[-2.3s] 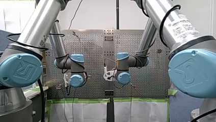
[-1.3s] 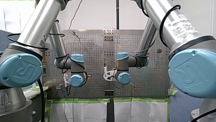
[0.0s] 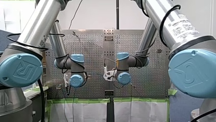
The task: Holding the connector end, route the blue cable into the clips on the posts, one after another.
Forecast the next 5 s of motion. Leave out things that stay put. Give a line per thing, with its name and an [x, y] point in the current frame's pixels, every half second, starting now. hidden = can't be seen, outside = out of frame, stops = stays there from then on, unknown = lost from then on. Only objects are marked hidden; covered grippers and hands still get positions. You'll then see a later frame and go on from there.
blue cable: [76, 89] [76, 89] [76, 89] [75, 89] [75, 90] [74, 91] [73, 91] [71, 88] [70, 86] [70, 82] [71, 78]
robot's left gripper: [85, 74] [85, 74] [85, 74] [85, 75] [84, 77] [84, 77] [84, 77] [82, 76] [79, 72] [79, 63] [78, 53]
robot's right gripper: [115, 72] [115, 72] [115, 72] [115, 72] [116, 82] [116, 83] [116, 83] [115, 79] [112, 69] [110, 57] [106, 55]

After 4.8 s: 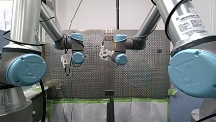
blue cable: [73, 80] [70, 75] [67, 72] [66, 70] [65, 69] [63, 68] [60, 68] [61, 68] [61, 68] [61, 69] [58, 69]
robot's left gripper: [80, 57] [78, 46] [74, 39] [74, 36] [72, 33] [71, 31] [67, 31] [70, 33] [69, 32] [69, 33] [69, 35]
robot's right gripper: [108, 53] [104, 53] [100, 48] [97, 42] [96, 36] [95, 30] [94, 33] [94, 34] stops

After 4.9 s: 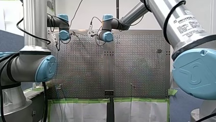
blue cable: [58, 69] [57, 68] [58, 68] [58, 68] [59, 68] [60, 68] [59, 68] [60, 68] [62, 68] [65, 68] [68, 68]
robot's left gripper: [69, 35] [68, 33] [69, 34] [69, 37] [68, 36] [69, 38] [68, 35] [68, 38] [66, 42] [68, 40] [71, 35]
robot's right gripper: [95, 35] [95, 35] [98, 35] [100, 37] [101, 36] [102, 36] [102, 37] [103, 37] stops

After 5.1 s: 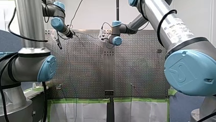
robot's left gripper: [71, 34] [73, 31] [73, 30] [74, 31] [71, 34] [69, 33] [70, 35] [70, 33] [71, 29] [71, 29] [72, 29]

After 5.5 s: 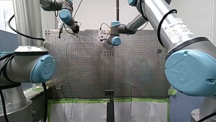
robot's left gripper: [78, 30] [80, 31] [81, 33] [81, 34] [81, 35] [81, 35] [81, 35] [80, 35] [80, 34] stops
robot's right gripper: [103, 39] [100, 37] stops

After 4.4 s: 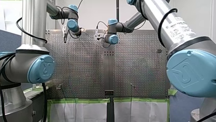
blue cable: [69, 68] [65, 68] [66, 68] [68, 68] [67, 68] [64, 68] [61, 66] [63, 65] [64, 64] [65, 64] [65, 63]
robot's left gripper: [80, 33] [80, 33] [80, 33] [80, 34] [81, 34] [83, 39] [90, 49] [94, 54] [95, 59] [97, 62] [100, 68]
robot's right gripper: [100, 38] [100, 38] [100, 38] [100, 38] [100, 40] [104, 44] [107, 51] [109, 55] [114, 63] [117, 67] [121, 78]

